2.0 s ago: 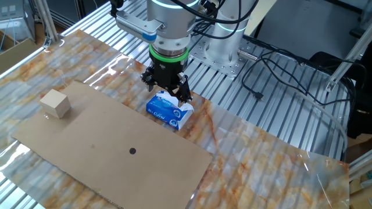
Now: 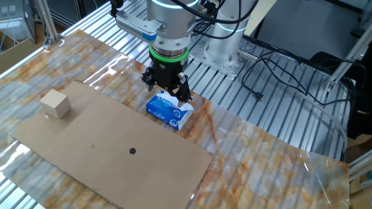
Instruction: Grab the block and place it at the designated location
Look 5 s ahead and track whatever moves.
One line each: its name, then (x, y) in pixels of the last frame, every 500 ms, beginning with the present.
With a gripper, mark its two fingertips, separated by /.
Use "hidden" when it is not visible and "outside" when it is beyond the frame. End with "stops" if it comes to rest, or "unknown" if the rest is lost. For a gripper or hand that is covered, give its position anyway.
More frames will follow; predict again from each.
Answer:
gripper: (180, 104)/(152, 89) (179, 104)/(153, 90) (175, 105)/(157, 92) (171, 104)/(162, 95) (168, 101)/(166, 98) (167, 99)/(167, 99) stops

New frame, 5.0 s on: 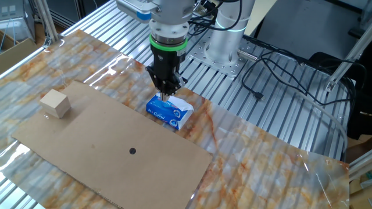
gripper: (165, 99)/(165, 99) (161, 99)/(161, 99) (155, 100)/(155, 100) (144, 100)/(144, 100) (127, 97)/(127, 97) (108, 94)/(108, 94) (106, 99)/(106, 99) stops

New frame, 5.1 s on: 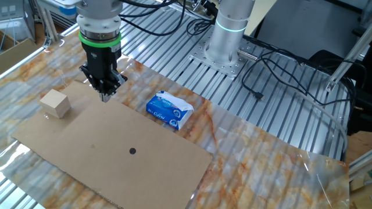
gripper: (105, 100)/(105, 100) (106, 99)/(106, 99) (105, 99)/(105, 99) (105, 99)/(105, 99) (106, 99)/(106, 99) (106, 99)/(106, 99) (102, 98)/(102, 98) (91, 95)/(91, 95) (79, 90)/(79, 90) (71, 86)/(71, 86) (61, 82)/(61, 82)

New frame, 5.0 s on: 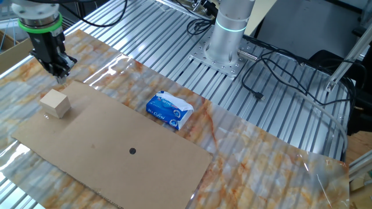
gripper: (59, 81)/(59, 81) (47, 77)/(47, 77) (38, 75)/(38, 75) (41, 82)/(41, 82) (43, 85)/(43, 85) stops

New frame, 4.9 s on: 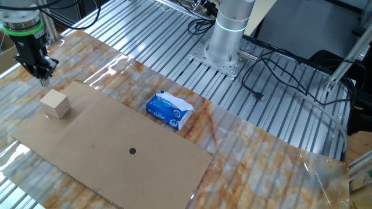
gripper: (46, 85)/(46, 85) (46, 86)/(46, 86) (52, 89)/(45, 86) (60, 93)/(44, 86) (63, 99)/(38, 88) (63, 103)/(39, 92) (63, 106)/(40, 94) (62, 110)/(43, 99) (61, 112)/(44, 103) (60, 112)/(47, 105) (61, 112)/(49, 105)

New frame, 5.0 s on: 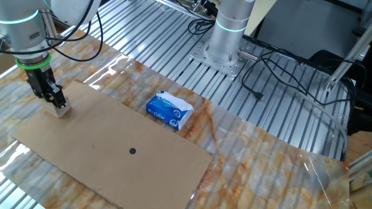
wooden block: (55, 104) (56, 103) (56, 100) (64, 100) (73, 103) (84, 107) (93, 110) (102, 115) (110, 119) (114, 119) (115, 120)
gripper: (61, 112)/(49, 105) (61, 111)/(48, 104) (61, 108)/(49, 101) (69, 107)/(56, 100) (79, 110)/(66, 103) (91, 114)/(78, 106) (100, 120)/(88, 111) (108, 124)/(96, 114) (115, 127)/(102, 117) (118, 127)/(107, 117) (118, 127)/(106, 117)

